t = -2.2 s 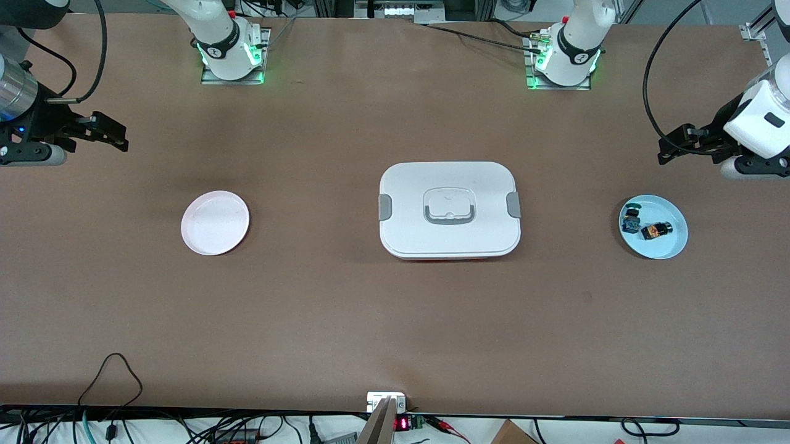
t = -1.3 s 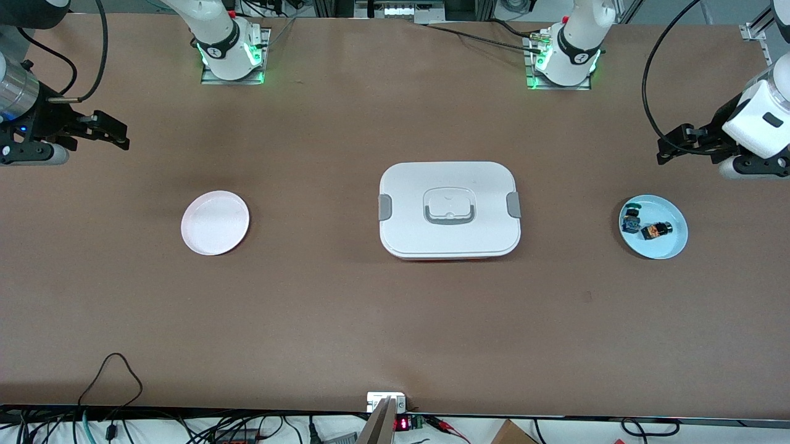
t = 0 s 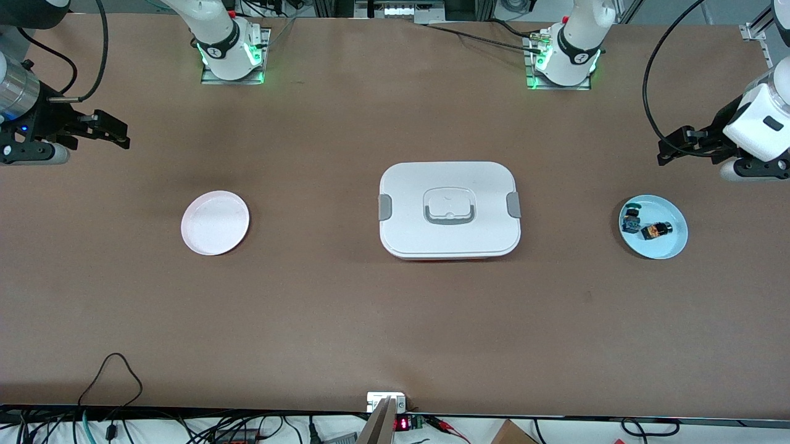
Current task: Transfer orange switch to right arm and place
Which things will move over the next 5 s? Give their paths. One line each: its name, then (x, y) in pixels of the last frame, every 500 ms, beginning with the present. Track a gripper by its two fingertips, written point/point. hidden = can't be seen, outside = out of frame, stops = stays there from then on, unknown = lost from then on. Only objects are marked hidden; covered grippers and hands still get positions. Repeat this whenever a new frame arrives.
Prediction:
robot's left gripper: (660, 161)/(709, 160) (663, 163)/(712, 161) (659, 164)/(708, 163) (663, 177)/(709, 173) (659, 221)/(702, 219) (656, 244)/(693, 241) (665, 240)/(700, 235) (652, 233)/(682, 228) (644, 233)/(672, 228) stops

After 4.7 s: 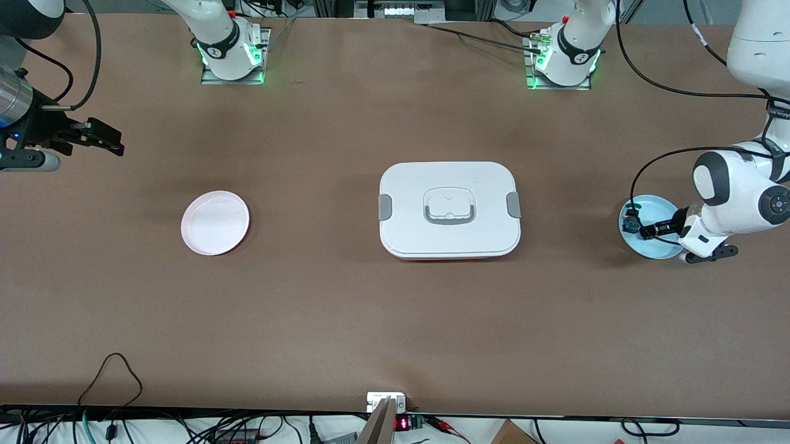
orange and black switch: (657, 229) (657, 229) (657, 229) (657, 229) (657, 229) (662, 228) (637, 224) (587, 209) (511, 177) (453, 158) (415, 152)
robot's left gripper: (642, 233)/(670, 227) (642, 234)/(669, 228) (644, 236)/(672, 231) (645, 235)/(671, 229) (645, 234)/(667, 230) (652, 231)/(676, 229) (646, 225)/(673, 227) (579, 212)/(601, 223) (501, 169)/(512, 190) (434, 129)/(442, 164) (419, 134)/(418, 174)
robot's right gripper: (73, 151)/(120, 151) (72, 151)/(119, 152) (72, 153)/(119, 154) (72, 154)/(119, 154) (72, 154)/(119, 155) (72, 154)/(119, 155) (72, 156)/(119, 157) (72, 155)/(120, 156) (70, 152)/(117, 152) (119, 151)/(156, 148) (190, 150)/(213, 136)

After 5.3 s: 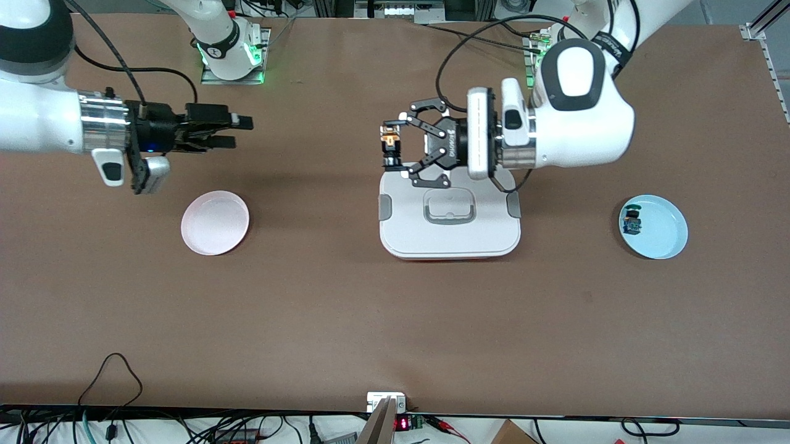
orange and black switch: (391, 148) (379, 143) stops
robot's left gripper: (384, 128)/(385, 168) (371, 125)/(372, 163) (370, 125)/(370, 162) (370, 124)/(370, 161) (370, 124)/(370, 161) (370, 124)/(369, 161) (370, 124)/(370, 162) (370, 124)/(370, 162) (371, 125)/(370, 162) (371, 123)/(371, 163) (374, 115)/(373, 164)
robot's right gripper: (236, 142)/(253, 124) (280, 127)/(286, 110) (309, 131)/(302, 122) (347, 141)/(341, 136) (363, 140)/(358, 135) (379, 136)/(376, 132) (379, 137)/(376, 134) (381, 141)/(377, 139) stops

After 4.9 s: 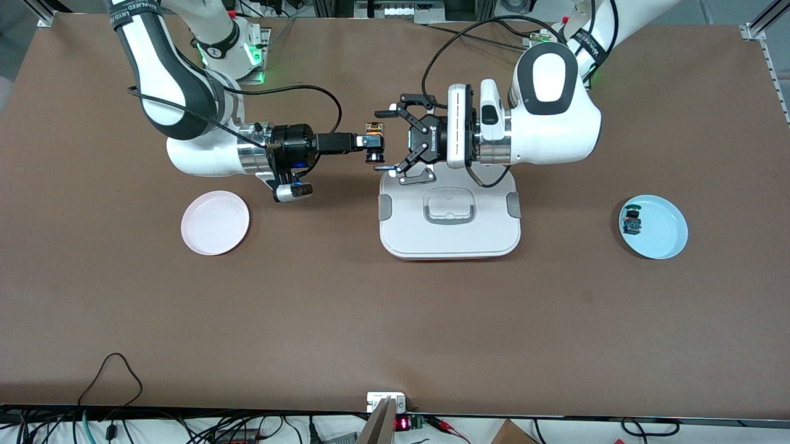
orange and black switch: (374, 143) (373, 144) (337, 165) (293, 168) (247, 172) (203, 180) (195, 197) (199, 206) (210, 212) (217, 214) (219, 215)
robot's left gripper: (374, 118)/(374, 167) (386, 111)/(381, 161) (393, 111)/(388, 162) (415, 105)/(405, 154) (446, 99)/(437, 145) (466, 129)/(479, 167) (530, 169)/(558, 202) (583, 203)/(625, 225) (607, 197)/(656, 203) (651, 180)/(700, 179) (646, 177)/(696, 176)
robot's right gripper: (384, 141)/(382, 140) (381, 143)/(380, 141) (343, 164)/(345, 162) (291, 165)/(299, 162) (241, 172)/(252, 165) (194, 188)/(205, 177) (188, 206)/(196, 192) (189, 214)/(195, 201) (202, 223)/(207, 210) (214, 222)/(217, 209) (207, 230)/(214, 203)

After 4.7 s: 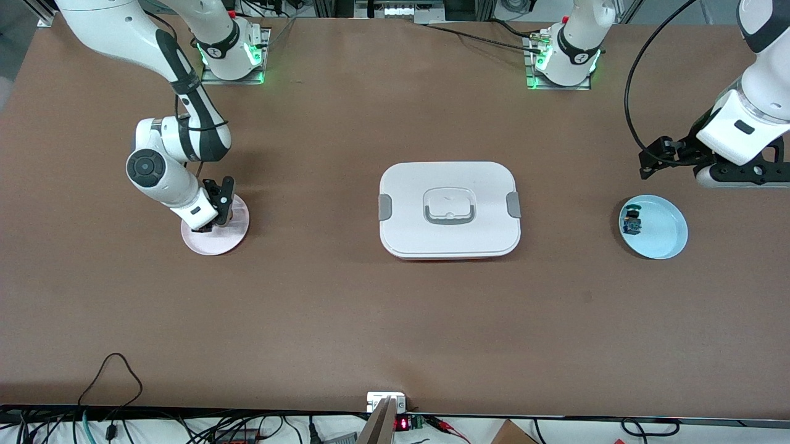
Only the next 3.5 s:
robot's left gripper: (643, 175)/(692, 175) (638, 173)/(687, 174) (609, 160)/(659, 162) (600, 154)/(646, 156) (619, 149)/(661, 148) (633, 140)/(683, 139) (646, 140)/(697, 139) (648, 137)/(699, 135)
robot's right gripper: (213, 224)/(217, 207) (193, 233)/(203, 200) (155, 223)/(182, 191) (135, 173)/(179, 161) (75, 175)/(120, 176) (68, 178)/(112, 179) (62, 166)/(107, 167) (66, 162)/(113, 161)

